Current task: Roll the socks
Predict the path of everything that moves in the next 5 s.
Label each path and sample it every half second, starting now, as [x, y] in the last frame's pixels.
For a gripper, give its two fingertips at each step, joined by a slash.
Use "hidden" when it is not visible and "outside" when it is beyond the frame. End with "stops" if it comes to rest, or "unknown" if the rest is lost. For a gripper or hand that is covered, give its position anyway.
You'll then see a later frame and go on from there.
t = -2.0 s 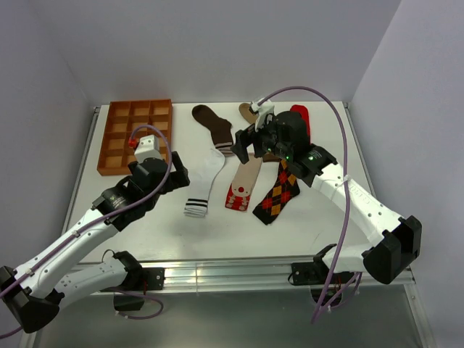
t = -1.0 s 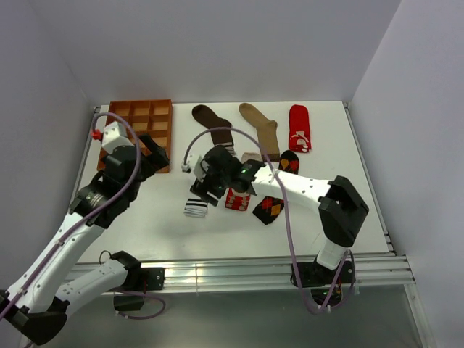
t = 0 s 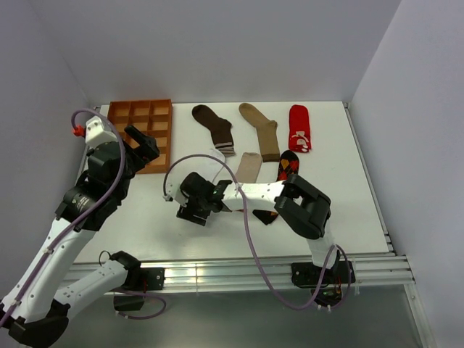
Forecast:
robot's left gripper: [129, 152]/[152, 138] [137, 155]/[160, 143] [153, 168]/[172, 159] [174, 190]/[187, 186] [192, 200]/[206, 200] [194, 205]/[204, 204] [198, 205]/[203, 205] [203, 202]/[203, 202] [202, 206]/[202, 206] [197, 212]/[197, 212] [198, 214]/[198, 214]
robot's right gripper: [194, 220]/[199, 204] [195, 213]/[197, 209] [211, 203]/[211, 201] [212, 211]/[213, 210] [210, 212]/[211, 211] [210, 210]/[211, 209] [210, 209]/[211, 209] [209, 209]/[213, 208] [220, 192]/[225, 188] [234, 190]/[237, 182] [218, 217]/[218, 208]

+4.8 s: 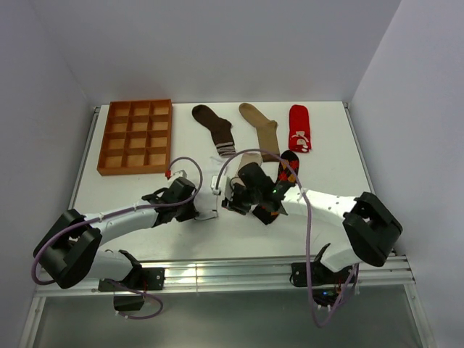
robot's left gripper: [197, 214]/[197, 214] [197, 214]/[197, 214] [197, 214]/[197, 214] [198, 214]/[198, 214] [196, 213]/[197, 213] [185, 211]/[197, 206] [182, 211]/[194, 206] [192, 203]/[203, 202] [201, 206]/[207, 206] [206, 206]/[206, 206] [201, 206]/[201, 206]
robot's right gripper: [228, 208]/[229, 199] [213, 222]/[212, 213] [210, 225]/[208, 216] [206, 219]/[204, 214] [204, 213]/[204, 212] [208, 207]/[208, 206] [207, 211]/[207, 210] [210, 210]/[210, 210] [211, 209]/[211, 209] [212, 208]/[215, 206] [233, 186]/[236, 179]

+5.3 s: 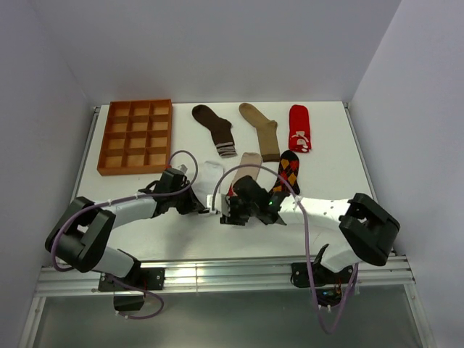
white sock with black stripes: [209, 188] [211, 189] [211, 191] [211, 193] [211, 195] [212, 196] [212, 196] [213, 196] [215, 196] [213, 198] [211, 201]
robot's left gripper: [204, 208]/[204, 208] [207, 210]/[207, 210] [203, 211]/[207, 208] [189, 214]/[198, 209] [191, 207]/[202, 205] [199, 210]/[208, 210] [201, 211]/[209, 211] [208, 212]/[208, 212] [212, 208]/[212, 208] [202, 215]/[202, 215] [200, 217]/[200, 217]
robot's right gripper: [226, 219]/[226, 208] [215, 222]/[213, 211] [210, 213]/[210, 211] [212, 211]/[212, 210] [211, 215]/[211, 215] [213, 216]/[213, 215] [213, 215]/[213, 215] [213, 214]/[214, 214] [224, 194]/[227, 188] [229, 204]/[231, 194] [213, 223]/[212, 211]

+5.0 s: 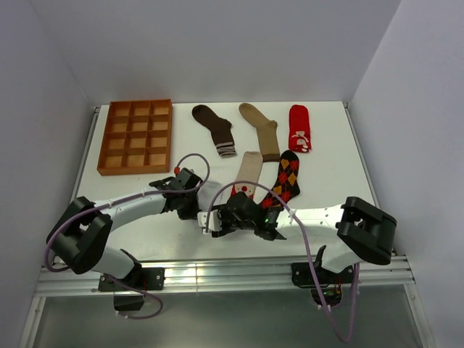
robot's left gripper: [200, 217]/[200, 217] [202, 217]/[202, 217] [200, 216]/[200, 216] [200, 210]/[200, 209] [193, 214]/[199, 211] [188, 207]/[200, 203] [197, 208]/[206, 207] [208, 204]/[208, 204] [208, 203]/[208, 203] [201, 212]/[201, 212] [198, 217]/[198, 217]
robot's right gripper: [214, 223]/[213, 210] [209, 231]/[207, 219] [205, 219]/[205, 218] [208, 210]/[208, 210] [209, 211]/[209, 211] [209, 211]/[209, 211] [209, 211]/[209, 210] [211, 209]/[213, 208] [220, 196]/[224, 190] [229, 189]/[232, 181] [216, 225]/[215, 214]

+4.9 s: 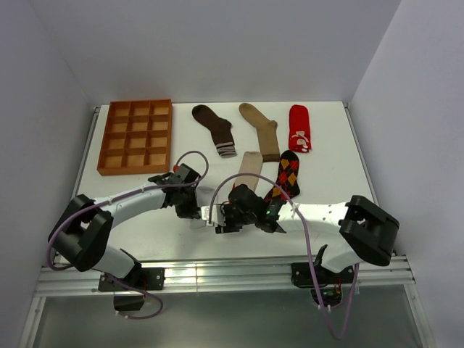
robot's left gripper: [198, 217]/[198, 217] [198, 217]/[198, 217] [199, 217]/[199, 217] [200, 218]/[200, 218] [195, 216]/[201, 215] [191, 212]/[198, 209] [187, 207]/[198, 202] [194, 204]/[204, 201] [199, 199]/[210, 196] [209, 191]/[213, 191] [207, 192]/[207, 192]
robot's right gripper: [219, 226]/[218, 215] [210, 232]/[207, 220] [207, 226]/[205, 215] [207, 227]/[204, 217] [206, 220]/[205, 216] [209, 214]/[209, 211] [210, 212]/[210, 210] stops

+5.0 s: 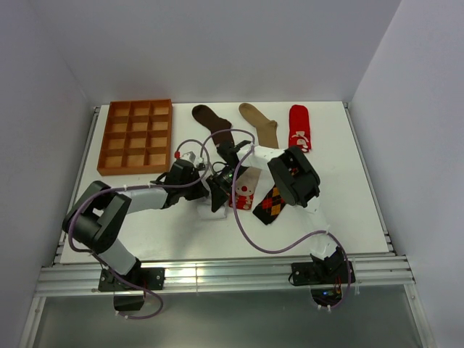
robot's left gripper: [207, 192]/[207, 192] [197, 193]/[197, 193] [196, 188]/[196, 188] [196, 189]/[196, 189] [190, 192]/[199, 189] [197, 195]/[208, 193] [204, 206]/[211, 206] [208, 208]/[215, 209] [211, 209]/[213, 209] [214, 206]/[215, 206] [215, 202]/[217, 202]
robot's right gripper: [213, 211]/[213, 210] [214, 211]/[214, 210] [215, 209]/[215, 208] [217, 214]/[217, 213] [217, 214]/[218, 213] [214, 215]/[215, 214] [214, 215]/[215, 214] [214, 214]/[215, 214] [215, 213]/[216, 213] [216, 212]/[218, 211] [218, 196]/[222, 193]

